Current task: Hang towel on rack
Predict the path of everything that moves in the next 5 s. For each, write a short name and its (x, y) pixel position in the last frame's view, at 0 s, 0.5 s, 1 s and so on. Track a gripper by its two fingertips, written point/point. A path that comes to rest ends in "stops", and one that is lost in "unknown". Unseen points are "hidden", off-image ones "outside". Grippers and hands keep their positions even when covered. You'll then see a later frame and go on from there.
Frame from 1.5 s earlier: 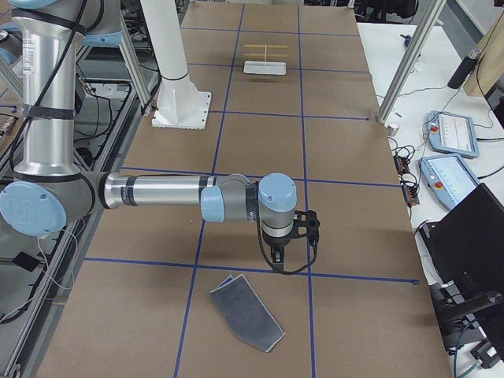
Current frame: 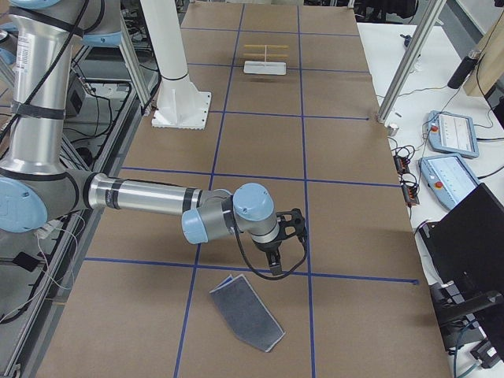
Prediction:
grey and blue towel: (247, 313) (247, 313) (247, 313) (247, 313) (247, 313) (247, 313) (250, 312) (254, 310) (273, 293) (294, 254) (309, 182)
robot's right gripper: (273, 242)/(279, 269) (257, 280)/(262, 309) (266, 302)/(272, 330) (269, 310)/(274, 337) (263, 312)/(268, 339) (260, 319)/(264, 345) (264, 331)/(265, 338) (272, 325)/(272, 326) (289, 301)/(289, 301) (311, 232)/(311, 232) (324, 148)/(324, 148)

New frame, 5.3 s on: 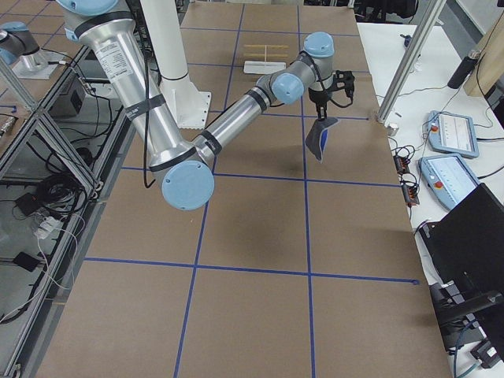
grey and blue towel: (319, 137) (299, 119) (287, 107) (278, 96) (271, 93) (269, 92) (271, 92) (272, 90) (275, 89) (280, 88) (284, 86)
robot's left gripper: outside outside (305, 16)/(307, 14) (301, 43)/(304, 41) (291, 57)/(296, 54) (286, 63)/(292, 59) (281, 69)/(286, 66) (280, 72)/(284, 69) (282, 71)/(282, 71) (282, 69)/(282, 69) (287, 66)/(287, 66)
robot's right gripper: (321, 119)/(321, 119) (306, 98)/(306, 99) (290, 86)/(290, 86) (281, 77)/(282, 77) (274, 75)/(274, 75) (271, 72)/(271, 72) (274, 72)/(274, 72) (275, 70)/(275, 70) (275, 70)/(275, 70) (274, 70)/(276, 74) (276, 67)/(282, 81)

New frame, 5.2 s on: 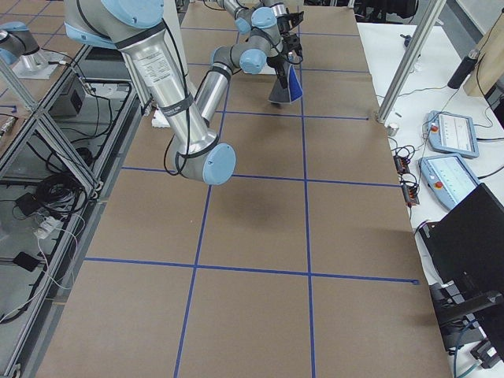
grey and blue towel: (286, 86) (288, 73) (289, 60) (280, 56) (274, 55) stops
robot's left gripper: (290, 63)/(290, 63) (296, 49)/(296, 49) (294, 40)/(294, 40) (281, 33)/(281, 33) (273, 31)/(273, 31) (275, 28)/(275, 28) (280, 23)/(278, 25) (284, 16)/(281, 20) outside/(284, 6) outside outside/(277, 3)
robot's right gripper: (280, 73)/(286, 89) (302, 107)/(307, 123) (310, 138)/(316, 154) (308, 149)/(315, 165) (308, 153)/(314, 169) (307, 162)/(314, 178) (302, 185)/(310, 202) (295, 211)/(303, 231) (288, 244)/(298, 268) (285, 253)/(295, 280) (285, 254)/(294, 282)

